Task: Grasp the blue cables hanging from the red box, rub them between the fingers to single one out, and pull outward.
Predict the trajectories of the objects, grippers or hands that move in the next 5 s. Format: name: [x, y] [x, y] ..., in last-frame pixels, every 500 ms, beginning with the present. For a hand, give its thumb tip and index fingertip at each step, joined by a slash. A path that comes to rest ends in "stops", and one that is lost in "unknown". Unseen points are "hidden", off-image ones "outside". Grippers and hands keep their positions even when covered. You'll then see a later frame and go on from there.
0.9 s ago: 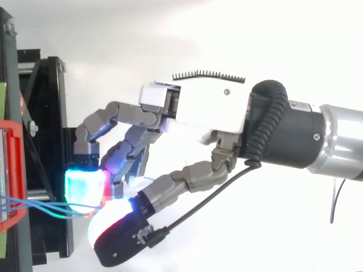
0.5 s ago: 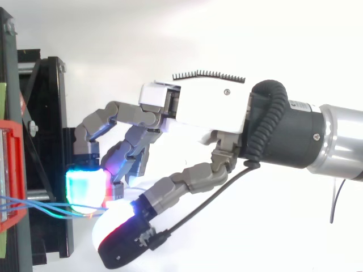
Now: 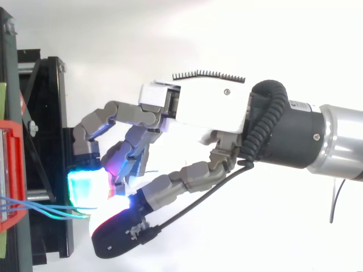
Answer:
blue cables: [66, 207] [66, 205] [60, 211] stops
robot hand: [94, 244]/[89, 214] [88, 237]/[89, 214] [78, 221]/[88, 212] [78, 219]/[92, 209] [79, 220]/[92, 208] [79, 221]/[92, 209] [78, 218]/[92, 209] [78, 220]/[92, 210] [78, 222]/[90, 210] [80, 229]/[89, 211] [86, 239]/[89, 211]

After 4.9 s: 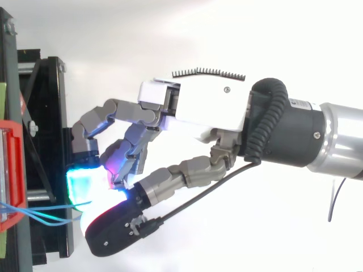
blue cables: [61, 212] [61, 212] [61, 211] [63, 208] [65, 204] [67, 203] [69, 202] stops
robot hand: [86, 240]/[88, 211] [84, 235]/[89, 211] [82, 230]/[89, 210] [97, 224]/[104, 209] [120, 218]/[125, 206] [127, 216]/[131, 204] [135, 214]/[138, 201] [140, 213]/[142, 200] stops

